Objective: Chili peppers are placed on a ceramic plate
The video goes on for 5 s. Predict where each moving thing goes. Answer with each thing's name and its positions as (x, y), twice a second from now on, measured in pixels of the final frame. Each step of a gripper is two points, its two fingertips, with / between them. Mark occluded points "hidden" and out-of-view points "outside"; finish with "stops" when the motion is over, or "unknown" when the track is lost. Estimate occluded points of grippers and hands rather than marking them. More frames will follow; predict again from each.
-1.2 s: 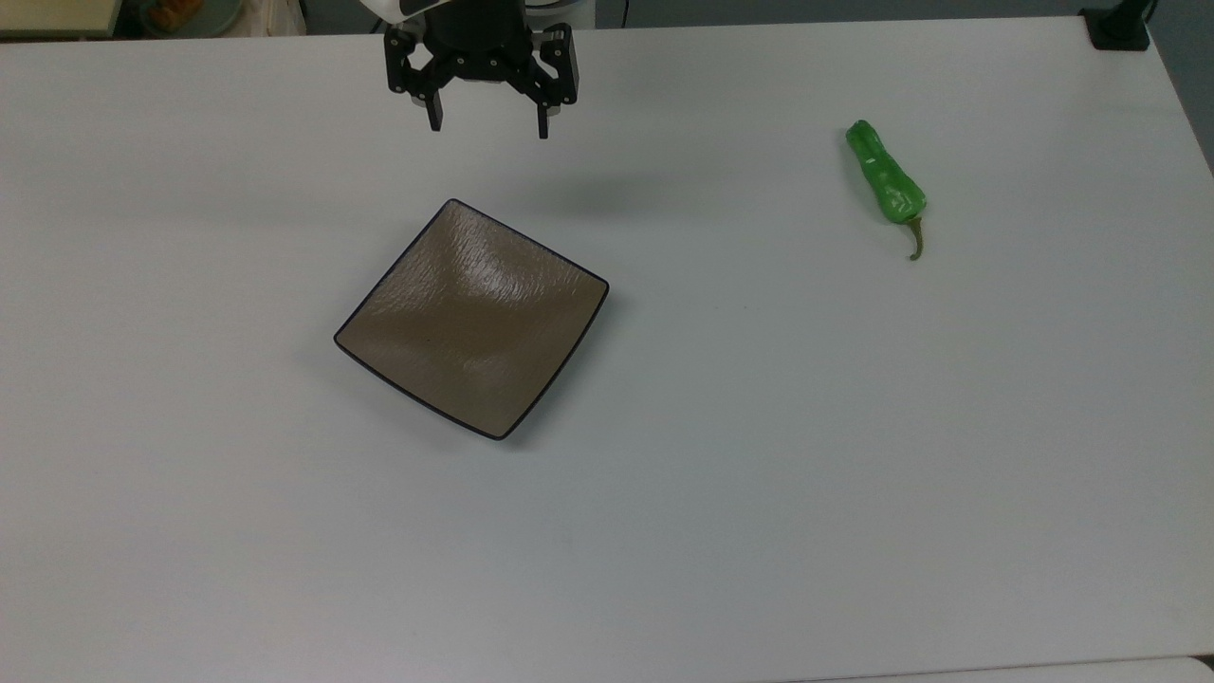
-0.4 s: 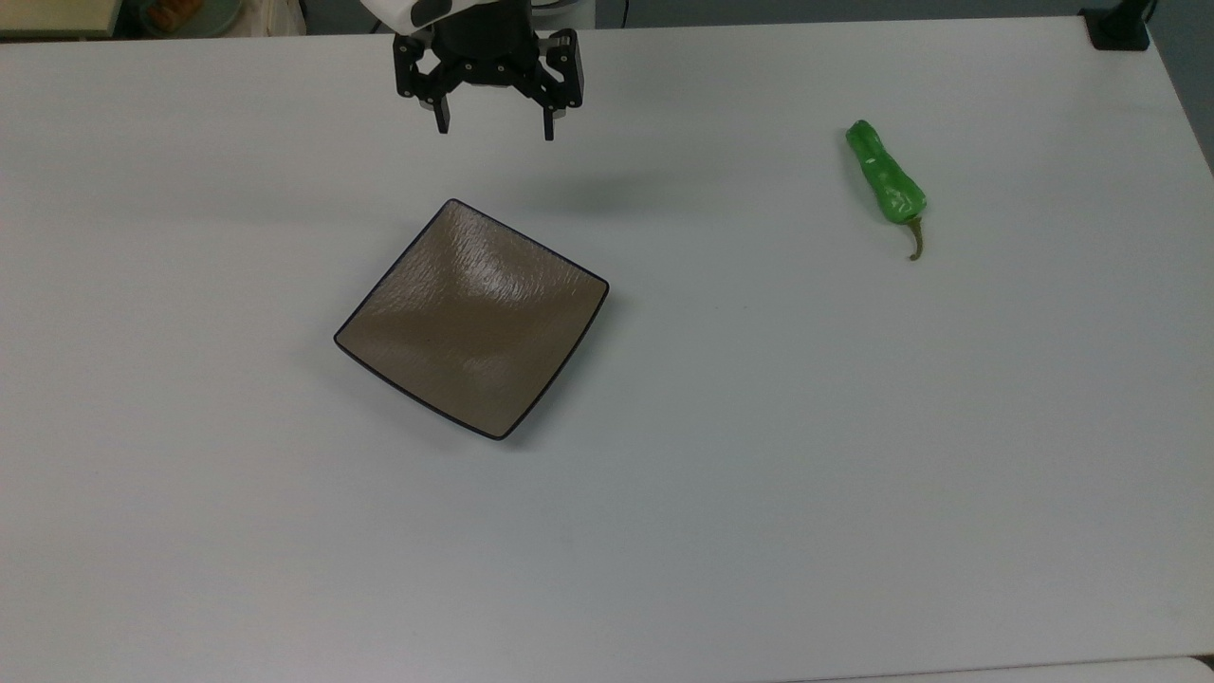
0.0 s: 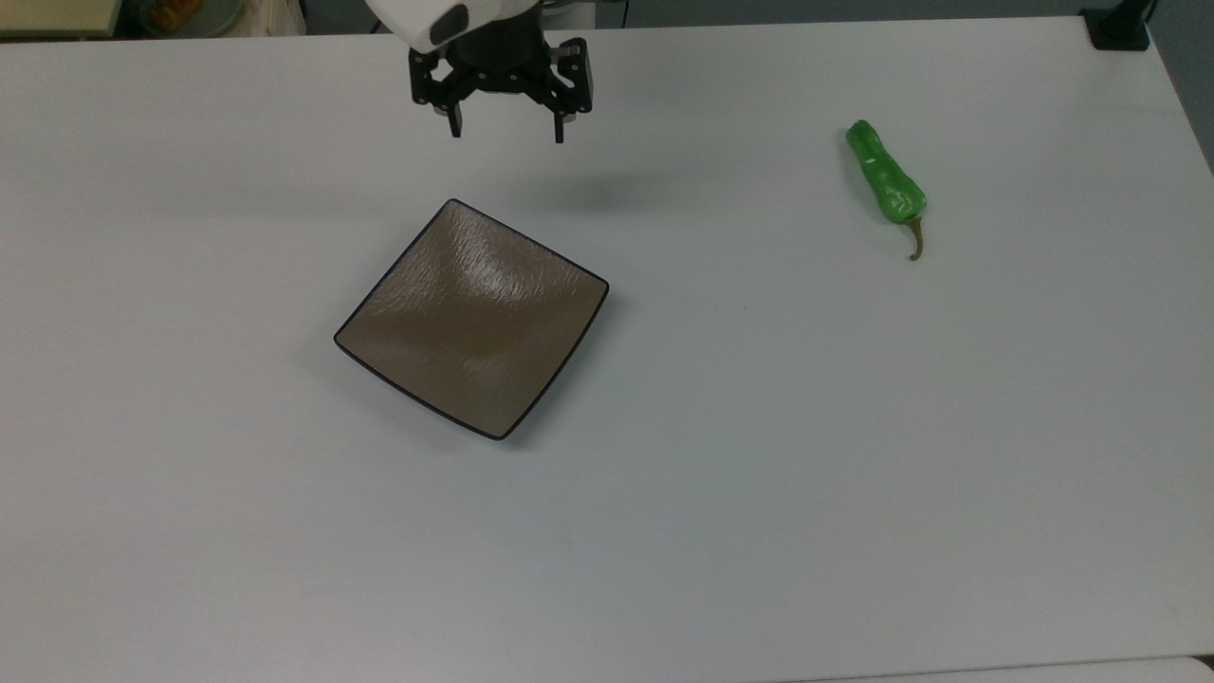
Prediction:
green chili pepper: (890, 180) (890, 180) (890, 180) (890, 180) (890, 180) (890, 180) (893, 183) (831, 202) (719, 231) (567, 258) (483, 281)
gripper: (464, 132)/(556, 136) (549, 148)/(638, 143) (698, 129)/(781, 110) (824, 143)/(903, 120) (850, 177)/(923, 153) (864, 189)/(924, 168) (879, 190)/(906, 180) (849, 199)/(876, 190) (710, 244)/(739, 234) (538, 267)/(570, 257) (449, 272)/(489, 259)

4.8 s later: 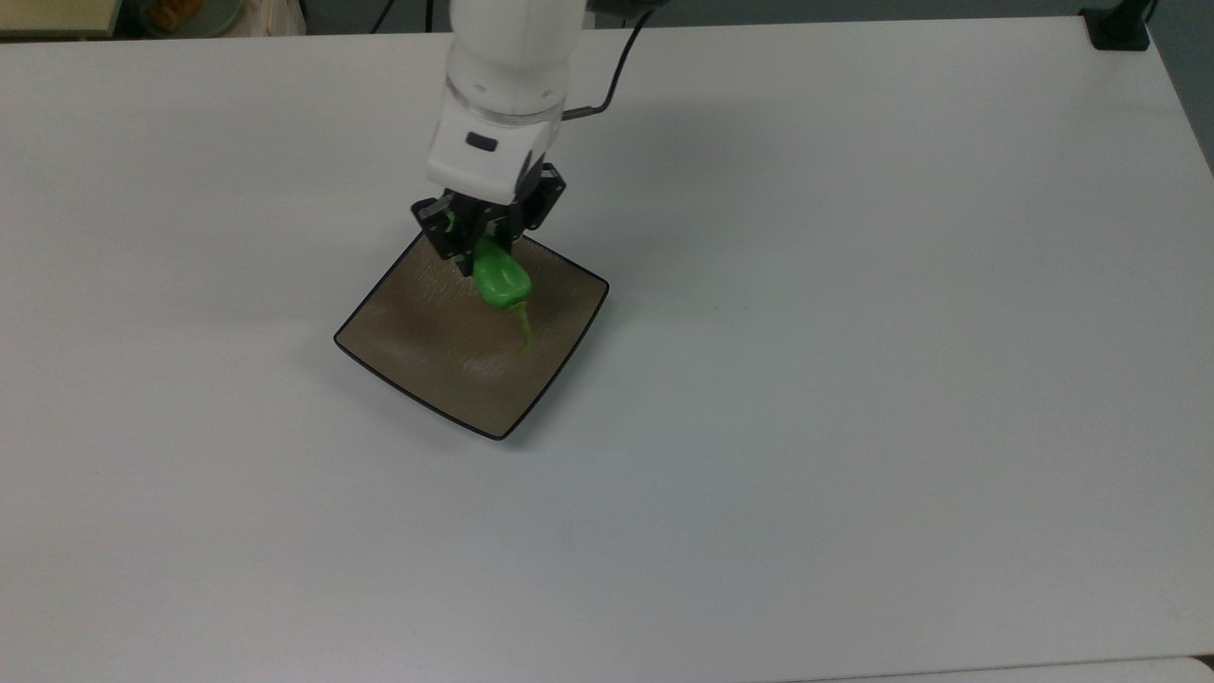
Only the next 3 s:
green chili pepper: (488, 266) (476, 302) stops
gripper: (468, 269)/(500, 258) (426, 278)/(508, 252) (423, 276)/(507, 251) (421, 188)/(511, 167) (447, 79)/(540, 49) (469, 52)/(565, 31) (459, 82)/(555, 75)

